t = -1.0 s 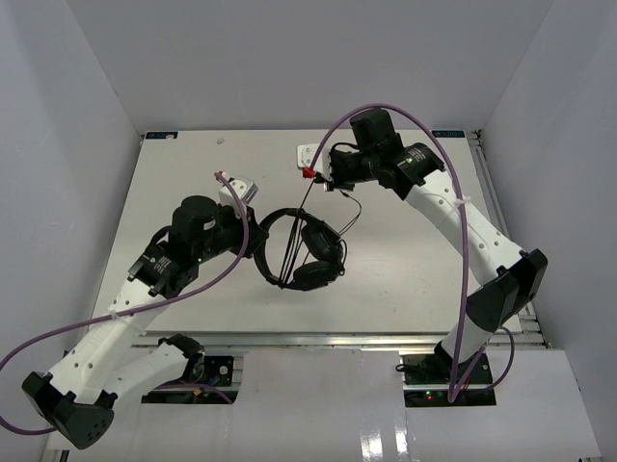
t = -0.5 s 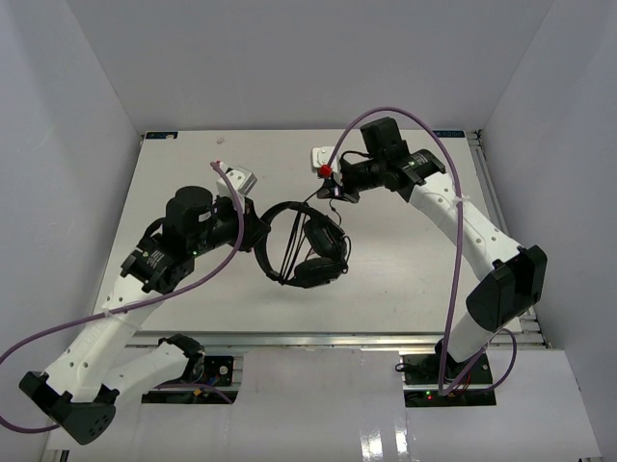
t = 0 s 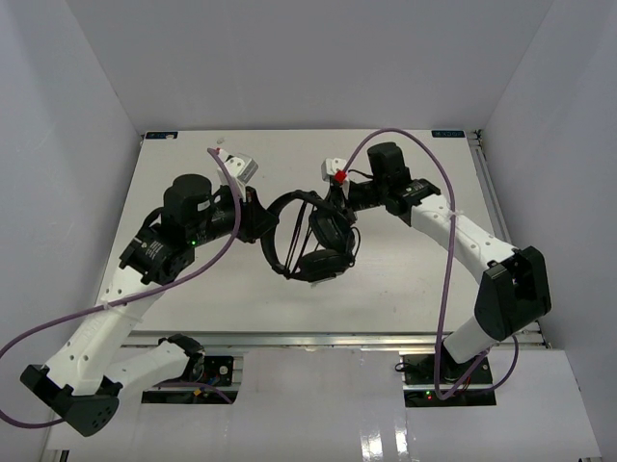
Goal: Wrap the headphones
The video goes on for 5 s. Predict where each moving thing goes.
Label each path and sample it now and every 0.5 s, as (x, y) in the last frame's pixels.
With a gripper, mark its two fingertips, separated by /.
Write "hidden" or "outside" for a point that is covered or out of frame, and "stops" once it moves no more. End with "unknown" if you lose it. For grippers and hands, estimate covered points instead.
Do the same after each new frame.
black wired headphones: (309, 237) (319, 214) (322, 208) (323, 205) (323, 201) (319, 190) (310, 176) (288, 154) (283, 165) (294, 186) (305, 219)
robot's left gripper: (276, 217)/(278, 219) (285, 198)/(287, 199) (288, 195)/(290, 196) (289, 194)/(292, 195) (291, 188)/(294, 189) (284, 177)/(286, 178) (271, 167)/(274, 167) (250, 159)/(253, 159) (237, 172)/(240, 170) (248, 187)/(252, 187) (267, 220)/(270, 219)
robot's right gripper: (312, 218)/(312, 217) (307, 222)/(307, 218) (305, 230)/(304, 221) (306, 233)/(303, 219) (305, 235)/(303, 222) (310, 242)/(308, 229) (315, 245)/(314, 238) (314, 236)/(313, 236) (333, 253)/(333, 253) (334, 241)/(334, 241) (322, 220)/(321, 220)

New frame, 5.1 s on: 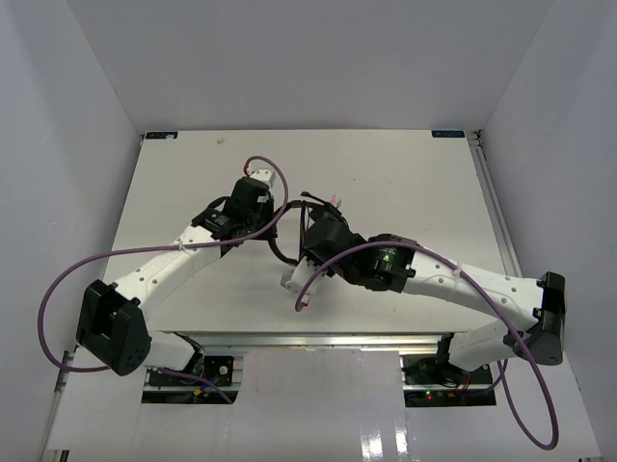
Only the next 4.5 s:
black wired headphones: (308, 229) (313, 244) (317, 250) (319, 252) (320, 255) stops
robot's left gripper: (272, 229)/(275, 229) (281, 241)/(283, 242) (286, 247)/(289, 248) (286, 248)/(289, 248) (283, 249)/(295, 250) (279, 239)/(298, 241) (261, 227)/(284, 229) (242, 236)/(272, 240) (245, 251)/(270, 266) (248, 257)/(272, 271)
robot's right gripper: (321, 220)/(320, 220) (318, 215)/(318, 214) (322, 220)/(322, 220) (324, 222)/(321, 219) (332, 233)/(321, 220) (331, 230)/(316, 209) (319, 220)/(306, 197) (342, 223)/(334, 191) (402, 221)/(428, 198) (416, 247)/(447, 241)

